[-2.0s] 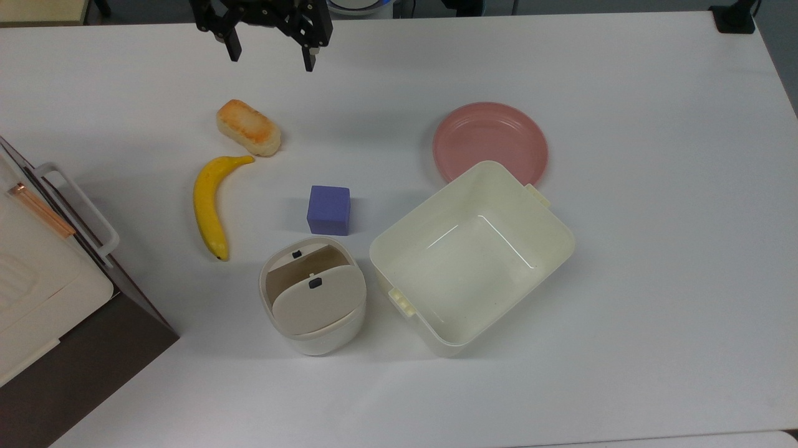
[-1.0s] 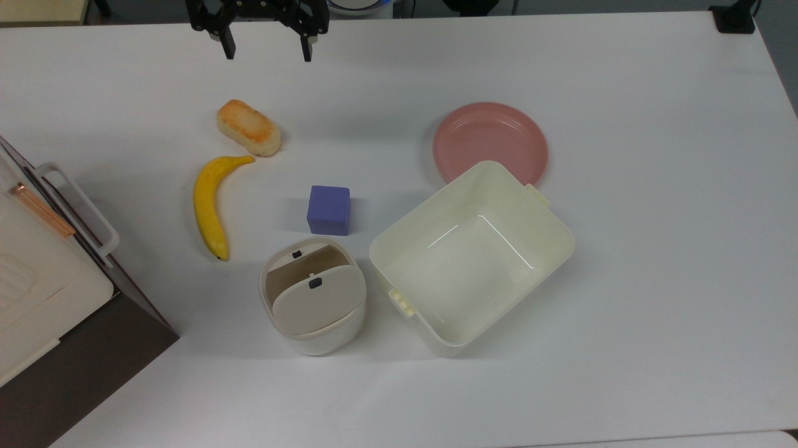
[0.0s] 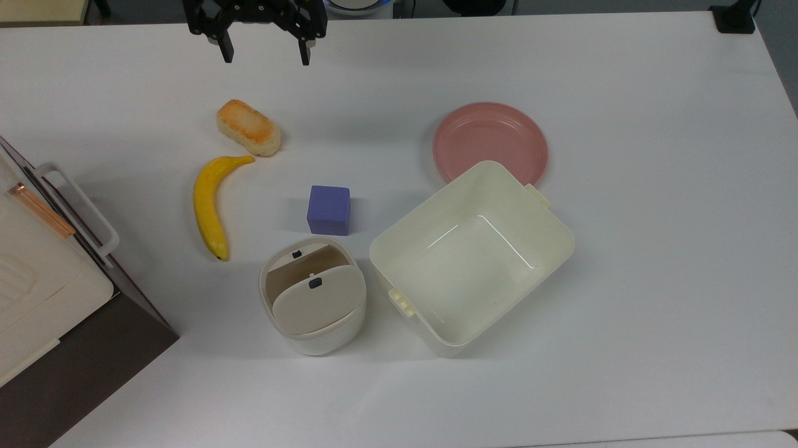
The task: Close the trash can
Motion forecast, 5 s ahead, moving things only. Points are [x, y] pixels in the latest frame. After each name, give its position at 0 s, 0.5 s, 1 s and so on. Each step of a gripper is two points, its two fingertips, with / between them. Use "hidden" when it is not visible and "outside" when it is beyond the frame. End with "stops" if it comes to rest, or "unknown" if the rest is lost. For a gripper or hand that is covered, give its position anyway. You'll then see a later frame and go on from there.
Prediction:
gripper: [235, 58]/[305, 60] [237, 59]/[305, 61] [266, 81]/[279, 81] [266, 118]/[267, 118] [227, 213]/[227, 214] [244, 228]/[244, 229] [285, 284]/[286, 284] [291, 296]/[292, 296] [293, 299]/[293, 299] [306, 290]/[306, 291] [304, 265]/[304, 266]

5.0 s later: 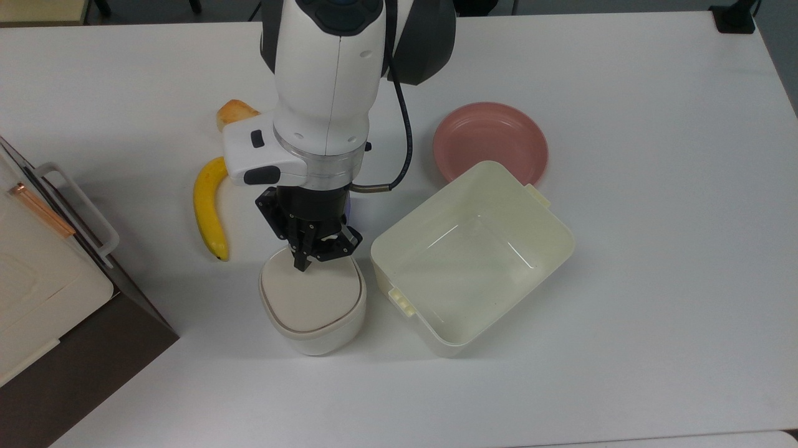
small white trash can: [313, 296] [313, 296] [313, 296] [307, 293] [306, 291] [302, 281] [306, 274] stops
gripper: [304, 265]/[304, 265] [303, 260]/[304, 260] [298, 259]/[299, 259] [287, 258]/[287, 258] [284, 257]/[285, 257] [271, 256]/[272, 256] [283, 244]/[289, 247] [272, 224]/[314, 245] [230, 178]/[291, 203] [182, 104]/[251, 114] [180, 55]/[253, 58]

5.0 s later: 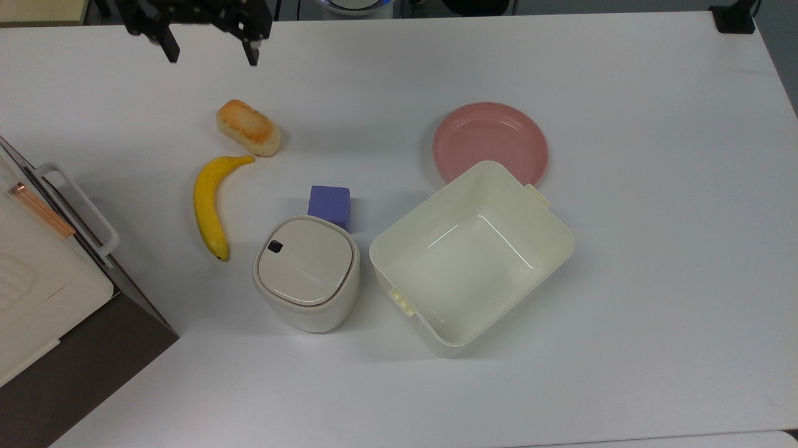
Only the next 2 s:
gripper: [180, 58]/[253, 61] [193, 8]/[266, 12] [232, 33]/[302, 39] stops

